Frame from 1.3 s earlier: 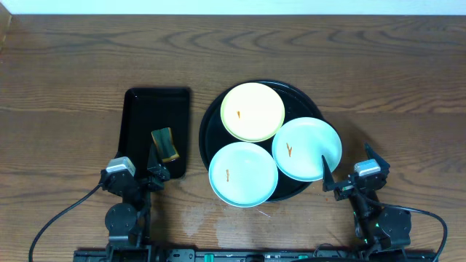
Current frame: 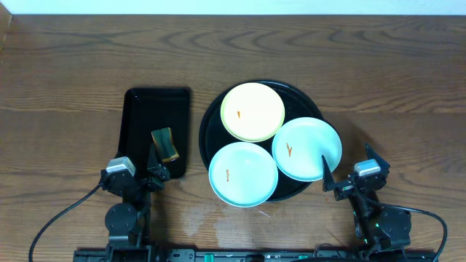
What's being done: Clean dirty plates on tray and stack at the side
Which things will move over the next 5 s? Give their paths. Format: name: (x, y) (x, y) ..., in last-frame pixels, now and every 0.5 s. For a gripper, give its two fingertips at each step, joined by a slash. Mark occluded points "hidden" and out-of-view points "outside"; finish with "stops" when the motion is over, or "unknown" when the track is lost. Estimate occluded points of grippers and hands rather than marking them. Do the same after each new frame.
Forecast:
robot's left gripper: (127, 148)/(161, 148) (127, 148)/(161, 148) (144, 142)/(178, 149) (138, 116)/(174, 126) (153, 115)/(184, 122) (158, 141)/(167, 140) (167, 144)/(168, 144) (156, 142)/(174, 140) (176, 148)/(177, 148) (159, 139)/(173, 139) (164, 135)/(166, 135)
robot's right gripper: (323, 157)/(362, 145) (323, 157)/(362, 145) (312, 162)/(349, 143) (314, 142)/(352, 117) (299, 105)/(331, 92) (290, 112)/(314, 102) (282, 116)/(306, 106) stops

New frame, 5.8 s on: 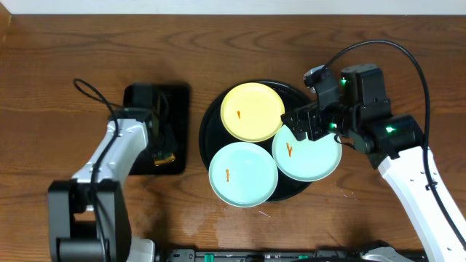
green and yellow sponge: (162, 148) (161, 146) (161, 137) (162, 134) (172, 117) (225, 93) (252, 108) (247, 111) (227, 101) (205, 89) (162, 120)
robot's left gripper: (161, 149)/(174, 149) (166, 153)/(168, 153) (158, 133)/(173, 134) (166, 138)/(167, 138) (176, 106)/(178, 106) (237, 90)/(238, 91) (260, 106)/(262, 107) (245, 114)/(247, 114) (220, 109)/(221, 109) (189, 98)/(190, 98) (162, 125)/(164, 125)
robot's right gripper: (282, 118)/(307, 107) (282, 118)/(307, 107) (282, 118)/(307, 107) (283, 118)/(307, 108) (280, 105)/(296, 102) (279, 107)/(283, 107) (281, 106)/(281, 106) (281, 108)/(281, 108) (276, 111)/(276, 111) (277, 111)/(277, 111) (279, 108)/(279, 108)

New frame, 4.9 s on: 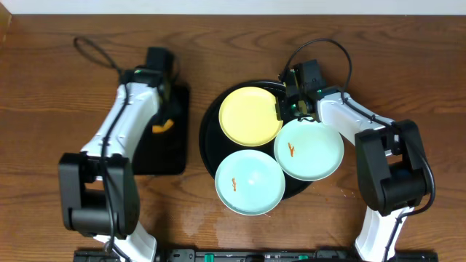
green and yellow sponge: (162, 118) (163, 129) (164, 135) stops
yellow plate: (250, 116) (255, 114) (262, 108) (267, 104) (269, 110) (271, 116) (270, 112) (266, 93) (268, 83) (274, 81) (274, 81)
light blue plate: (250, 182) (247, 181) (245, 180) (244, 180) (244, 180) (243, 180) stops
robot's left gripper: (162, 118)/(164, 118) (157, 137)/(177, 137) (145, 116)/(174, 116) stops
robot's right gripper: (279, 108)/(279, 108) (279, 108)/(279, 108) (288, 87)/(288, 87) (289, 80)/(289, 80) (298, 84)/(309, 81) (294, 109)/(304, 110) (297, 107)/(297, 107) (300, 79)/(300, 79) (282, 64)/(282, 64) stops

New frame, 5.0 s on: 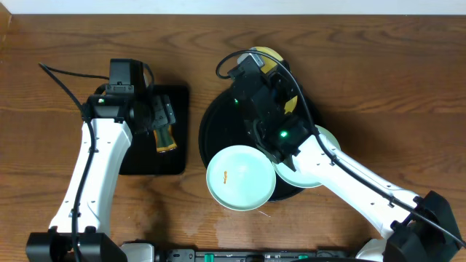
yellow plate: (274, 81) (286, 102) (327, 96) (391, 121) (392, 126) stops
light blue plate: (306, 156) (306, 156) (306, 156) (306, 156) (306, 156) (306, 156) (306, 156) (299, 147) (287, 132) (281, 126) (281, 126)
robot's left gripper: (145, 116)/(176, 117) (145, 116)/(176, 117) (145, 116)/(176, 117) (145, 116)/(176, 117) (145, 116)/(176, 117) (145, 116)/(176, 117) (145, 116)/(176, 117) (145, 116)/(176, 117) (146, 119)/(176, 120) (149, 119)/(179, 120) (154, 128)/(173, 128)
robot's right gripper: (284, 64)/(284, 64) (308, 84)/(308, 84) (368, 98)/(368, 98) (421, 142)/(421, 142) (413, 134)/(427, 154) (389, 105)/(408, 119) (331, 137)/(353, 141) (336, 160)/(340, 161) (318, 120)/(318, 120) (302, 123)/(314, 125) (300, 122)/(312, 123)

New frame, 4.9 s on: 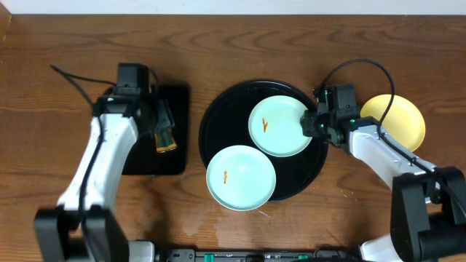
green and yellow sponge: (164, 135) (165, 136) (165, 137) (165, 139) (164, 140) (164, 141) (164, 142) (165, 143) (170, 116) (190, 101) (223, 100)
robot's left gripper: (151, 122)/(174, 122) (169, 138)/(170, 138) (158, 130)/(172, 130) (171, 146)/(173, 145) (163, 128)/(174, 128) (167, 133)/(168, 133) (156, 134)/(172, 135) (167, 143)/(171, 143) (165, 125)/(167, 125) (200, 99)/(202, 100) (228, 98)/(230, 99)

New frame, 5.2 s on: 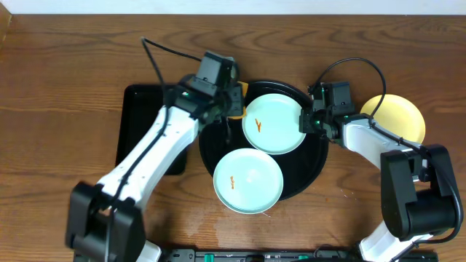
green and yellow sponge: (236, 100) (246, 105) (255, 109) (265, 114) (208, 113) (156, 128) (151, 147) stops
light blue plate: (274, 124) (271, 124) (269, 124) (267, 124) (266, 129) (267, 132) (273, 133) (274, 126) (276, 124) stops
light blue plate: (248, 181) (245, 181) (241, 180) (238, 180) (235, 183) (234, 186) (233, 187) (234, 183) (236, 182) stops
robot's left gripper: (240, 101)/(242, 102) (281, 121)/(283, 122) (258, 118)/(260, 119) (238, 111)/(239, 112) (203, 103)/(204, 104) (156, 127)/(158, 127) (158, 134)/(177, 132) (198, 124)/(214, 125) (208, 121)/(224, 124) (208, 121)/(224, 124) (231, 121)/(237, 123)
robot's right gripper: (302, 118)/(302, 118) (302, 120)/(302, 120) (302, 121)/(302, 121) (295, 124)/(295, 124) (295, 124)/(295, 124) (295, 124)/(295, 124) (300, 120)/(300, 120) (303, 112)/(303, 112) (302, 98)/(302, 98) (306, 102)/(315, 99) (301, 116)/(309, 115)

